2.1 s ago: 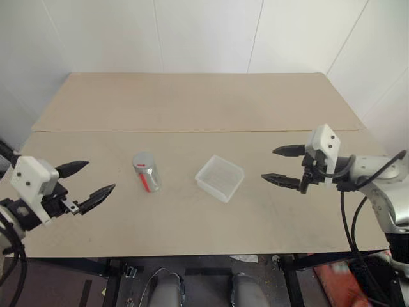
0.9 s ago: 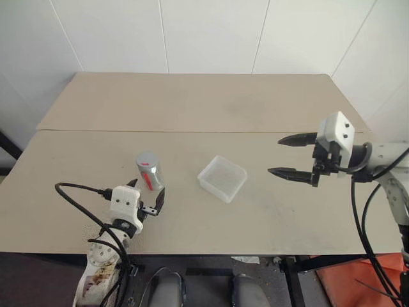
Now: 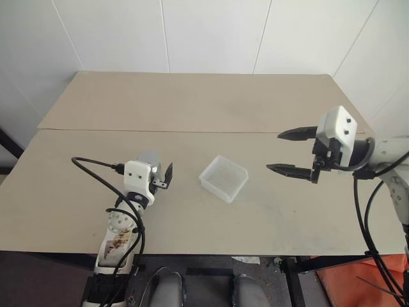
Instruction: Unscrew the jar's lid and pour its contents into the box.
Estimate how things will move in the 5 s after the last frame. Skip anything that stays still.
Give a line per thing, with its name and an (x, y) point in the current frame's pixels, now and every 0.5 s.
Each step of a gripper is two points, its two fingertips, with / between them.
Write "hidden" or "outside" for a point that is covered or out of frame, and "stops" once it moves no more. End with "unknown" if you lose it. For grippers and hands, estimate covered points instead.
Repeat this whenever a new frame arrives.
silver jar with red stripe: (152, 172) (156, 163) (172, 138) (183, 139) (183, 139) (185, 141) (188, 153) (179, 148) (181, 148) (182, 148) (183, 146)
gray lid with red mark: (149, 159) (155, 147) (168, 116) (181, 119) (182, 118) (182, 121) (186, 132) (175, 127) (178, 128) (180, 129) (181, 127)
left gripper: (144, 157)/(172, 162) (152, 148)/(170, 154) (181, 125)/(188, 139) (194, 129)/(200, 144) (195, 129)/(201, 144) (196, 131)/(201, 147) (201, 143)/(205, 160) (193, 134)/(196, 152) (194, 135)/(197, 152) (194, 136)/(199, 152) (195, 134)/(199, 149)
right gripper: (277, 136)/(266, 166) (256, 123)/(244, 154) (185, 98)/(173, 129) (179, 97)/(164, 123) (179, 105)/(164, 130) (173, 111)/(167, 132) (174, 122)/(181, 149) (194, 104)/(192, 135) (184, 108)/(176, 137) (173, 113)/(160, 139) (178, 109)/(165, 137)

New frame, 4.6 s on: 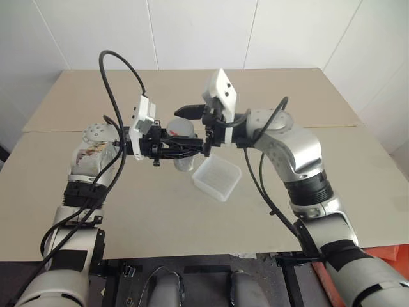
silver jar with red stripe: (182, 148) (184, 145) (185, 143) (184, 142) (175, 143) (174, 145) (178, 144) (180, 143) (176, 145) (174, 147) (179, 146)
gray lid with red mark: (180, 129) (182, 126) (183, 124) (183, 123) (174, 125) (172, 127) (174, 125) (176, 123) (172, 126) (170, 129) (176, 128)
left gripper: (194, 136)/(199, 152) (195, 134)/(200, 149) (195, 132)/(200, 146) (195, 131)/(200, 146) (186, 132)/(191, 147) (186, 132)/(190, 148) (189, 132)/(193, 147) (190, 131)/(195, 146) (188, 133)/(192, 148) (187, 135)/(190, 151) (191, 135)/(195, 150)
right gripper: (174, 113)/(161, 139) (179, 109)/(166, 137) (184, 104)/(172, 134) (177, 105)/(163, 132) (179, 110)/(166, 136) (192, 108)/(180, 135) (190, 105)/(178, 133) (173, 106)/(161, 132) (187, 109)/(174, 134) (208, 109)/(196, 133) (187, 107)/(175, 134)

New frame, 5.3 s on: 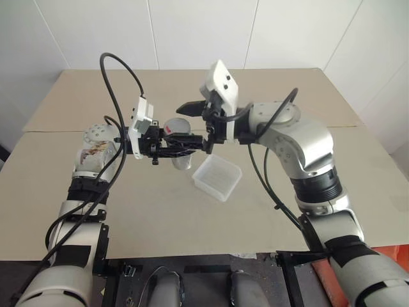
silver jar with red stripe: (180, 146) (179, 146) (179, 155) (171, 145) (183, 137) (232, 122) (235, 139) (221, 120) (170, 122) (168, 133) (166, 145)
gray lid with red mark: (177, 128) (176, 127) (180, 120) (268, 142) (279, 170) stops
left gripper: (191, 136)/(196, 151) (190, 135)/(195, 151) (192, 145)/(194, 161) (183, 134)/(188, 149) (181, 129)/(199, 141) (250, 121)/(245, 133) (251, 146)/(246, 134) (238, 116)/(233, 129) (162, 114)/(183, 118) (144, 136)/(162, 149) (127, 158)/(141, 180)
right gripper: (176, 111)/(164, 138) (174, 114)/(162, 138) (176, 107)/(166, 128) (264, 135)/(254, 144) (289, 158)/(269, 170) (265, 168)/(255, 183) (266, 158)/(254, 171) (264, 153)/(252, 167) (254, 146)/(243, 161) (255, 148)/(243, 165) (255, 150)/(244, 169)

